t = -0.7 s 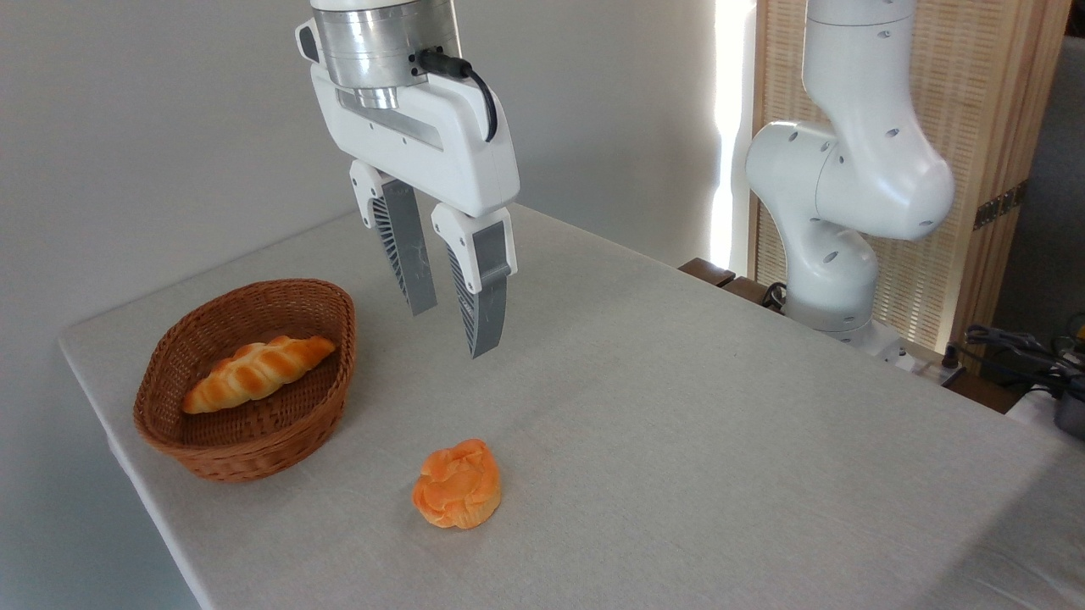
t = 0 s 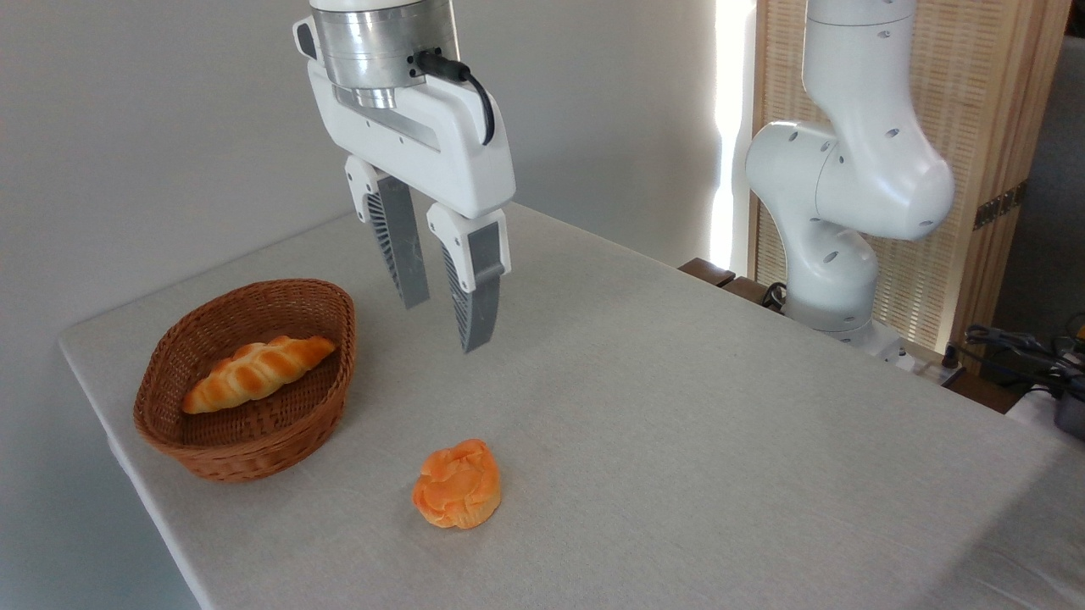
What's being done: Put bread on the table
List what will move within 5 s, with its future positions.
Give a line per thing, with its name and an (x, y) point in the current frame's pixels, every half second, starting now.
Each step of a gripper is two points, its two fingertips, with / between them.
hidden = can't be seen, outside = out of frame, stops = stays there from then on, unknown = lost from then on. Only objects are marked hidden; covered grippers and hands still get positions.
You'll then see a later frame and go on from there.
golden croissant: (258, 373) (258, 373) (258, 373) (258, 373) (258, 373) (258, 373) (254, 363) (292, 333) (398, 309) (471, 323) (483, 337)
robot gripper: (415, 303)/(476, 349) (335, 303)/(382, 348) (255, 302)/(287, 347) (245, 325)/(271, 372) (251, 349)/(275, 396) (253, 352)/(273, 393) (253, 346)/(267, 372) (289, 316)/(304, 342) (392, 296)/(406, 321) (448, 302)/(465, 330) (425, 296)/(455, 328)

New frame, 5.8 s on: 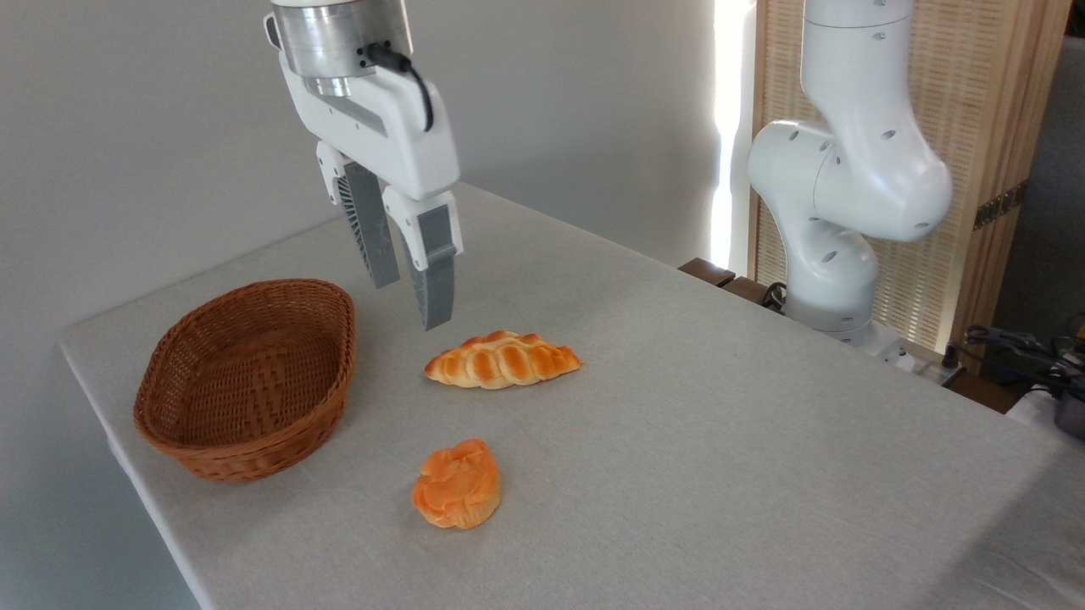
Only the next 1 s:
robot gripper: (387, 285)/(437, 325) (401, 282)/(456, 324) (412, 282)/(467, 324)

